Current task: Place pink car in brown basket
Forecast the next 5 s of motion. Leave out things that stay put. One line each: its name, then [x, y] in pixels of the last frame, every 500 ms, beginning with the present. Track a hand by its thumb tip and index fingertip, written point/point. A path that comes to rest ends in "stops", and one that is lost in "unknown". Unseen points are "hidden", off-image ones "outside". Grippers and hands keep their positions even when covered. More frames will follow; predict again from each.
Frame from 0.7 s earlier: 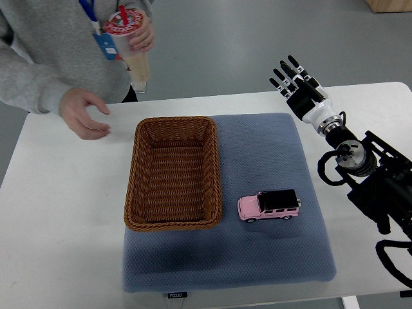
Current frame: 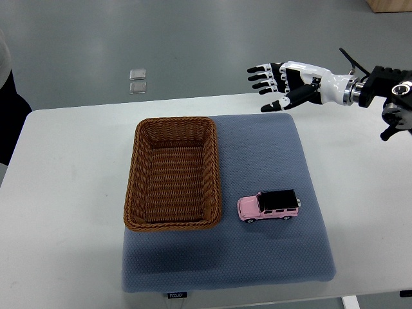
pink toy car: [268, 206] [268, 206] [269, 204] [272, 199] [274, 193] [267, 133] [199, 147] [173, 166] [173, 172] [174, 177] [174, 178]
black and white robot hand: [263, 109]/[248, 70] [278, 169]/[247, 135] [287, 205]/[250, 174] [287, 204]/[259, 175] [287, 202]/[269, 177] [281, 143]/[266, 115] [213, 155]/[197, 130] [184, 174]/[169, 151] [215, 116]/[211, 89] [246, 57]/[253, 27] [312, 58]/[305, 32]

